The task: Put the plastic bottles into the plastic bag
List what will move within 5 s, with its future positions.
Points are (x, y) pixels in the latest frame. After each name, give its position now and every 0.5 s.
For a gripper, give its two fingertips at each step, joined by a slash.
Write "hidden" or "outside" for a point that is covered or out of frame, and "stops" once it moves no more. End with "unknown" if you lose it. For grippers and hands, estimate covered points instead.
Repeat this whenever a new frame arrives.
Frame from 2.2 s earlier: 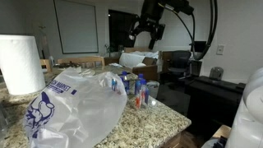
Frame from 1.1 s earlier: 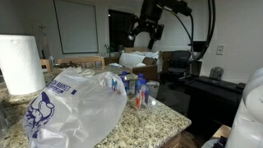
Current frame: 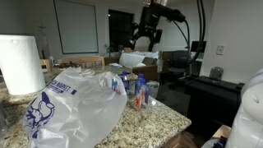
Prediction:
clear water bottle with blue cap: (142, 95) (142, 95) (142, 95) (142, 95) (142, 95) (143, 94) (141, 91) (139, 73) (128, 65) (115, 61) (101, 72)
gripper: (149, 51)/(133, 50) (147, 53)/(131, 51) (147, 60)/(132, 60) (150, 73)/(137, 75) (150, 80)/(138, 83) (148, 84)/(141, 85) (145, 80)/(140, 81) (144, 65)/(139, 66) (137, 44)/(132, 44) (123, 47)/(118, 45) (110, 59)/(105, 57)

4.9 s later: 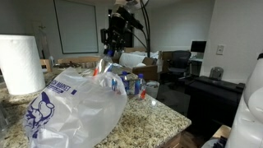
clear water bottle with blue cap: (102, 69) (92, 92) (82, 106) (77, 114) (75, 117) stops
clear water bottle with blue cap: (120, 89) (120, 89) (120, 89) (120, 89) (120, 89) (120, 89) (120, 89) (120, 89) (121, 89) (121, 88) (116, 81)
gripper: (112, 57)/(106, 54) (104, 80)/(98, 78) (94, 90)/(87, 89) (94, 93)/(82, 89) (100, 87)/(82, 81) (109, 66)/(93, 58) (127, 66)/(114, 65) (133, 77)/(120, 79) (126, 79)/(118, 80) (125, 80)/(120, 80) (123, 70)/(118, 70)

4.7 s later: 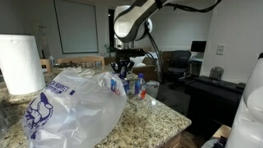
clear water bottle with blue cap: (75, 117) (75, 117) (74, 118) (70, 121) (64, 122) stops
clear water bottle with blue cap: (120, 88) (112, 75) (102, 86) (92, 106) (83, 122) stops
white plastic bag with purple print: (74, 111) (74, 111) (74, 110) (71, 112) (67, 112) stops
gripper: (125, 78)/(120, 79) (121, 61)/(116, 61) (113, 66)/(107, 64) (107, 93)/(101, 91) (101, 98)/(91, 94) (103, 87)/(86, 79) (116, 70)/(101, 63) (120, 66)/(106, 62) (121, 69)/(108, 68) (120, 74)/(111, 74) (114, 75)/(108, 75)

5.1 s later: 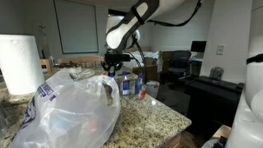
clear water bottle with blue cap: (113, 86) (114, 83) (115, 81) (112, 70) (103, 72) (90, 96) (79, 115) (70, 126) (67, 130) stops
gripper: (114, 75)/(109, 75) (116, 75)/(111, 75) (117, 70)/(112, 70) (118, 57)/(113, 56) (112, 56)/(107, 52) (100, 77)/(94, 74) (85, 95)/(77, 93) (91, 90)/(75, 85) (109, 62)/(94, 55) (127, 58)/(113, 55) (139, 63)/(126, 63)

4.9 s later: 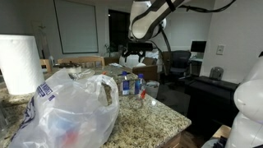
gripper: (138, 62)/(126, 62) (136, 70)/(123, 71) (131, 72)/(122, 72) (127, 73)/(125, 73) (128, 73)/(123, 73) (130, 73)/(119, 73) (130, 72)/(117, 72) (130, 71)/(118, 70) (130, 74)/(120, 73) (127, 75)/(122, 75) (126, 74)/(121, 74)

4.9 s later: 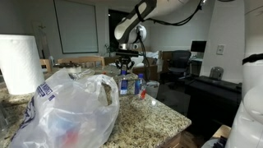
clear water bottle with blue cap: (123, 83) (124, 74) (122, 71) (109, 79) (85, 92) (73, 98) (73, 100) (73, 101) (73, 101) (72, 102) (76, 104)
gripper: (126, 74)/(122, 74) (126, 65)/(122, 64) (129, 62)/(125, 59) (115, 68)/(110, 65) (94, 78)/(87, 76) (82, 85)/(66, 81) (93, 71)/(77, 63) (97, 69)/(82, 62) (96, 84)/(80, 78) (95, 88)/(79, 83) (93, 81)/(79, 76)

